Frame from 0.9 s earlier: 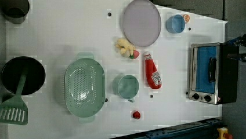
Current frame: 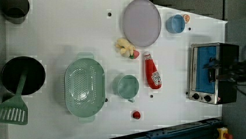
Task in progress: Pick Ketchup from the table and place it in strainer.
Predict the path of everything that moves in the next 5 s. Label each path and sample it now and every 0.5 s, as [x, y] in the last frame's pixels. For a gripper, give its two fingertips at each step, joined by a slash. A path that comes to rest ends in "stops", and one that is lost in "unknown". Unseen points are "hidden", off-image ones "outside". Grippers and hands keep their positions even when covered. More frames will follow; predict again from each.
red ketchup bottle: [153, 72] [153, 72] [153, 72] [153, 72] [153, 72] [161, 72] [186, 63] [185, 61] [145, 71] [104, 80] [92, 85]
black two-finger gripper: [203, 67]/[216, 78] [171, 72]/[188, 72] [161, 72]/[178, 72] [150, 75]/[165, 75] [145, 80]/[159, 79] [152, 81]/[166, 80] [174, 72]/[192, 72] [172, 72]/[191, 72] [132, 83]/[151, 84] [89, 91]/[107, 92] [89, 88]/[106, 90]

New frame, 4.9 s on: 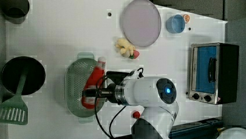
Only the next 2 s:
red ketchup bottle: [94, 84] [88, 87] [85, 88] stops
black two-finger gripper: [83, 93]/[99, 94] [108, 72]/[127, 77] [150, 55]/[167, 65] [205, 52]/[219, 63] [228, 57]/[241, 64]

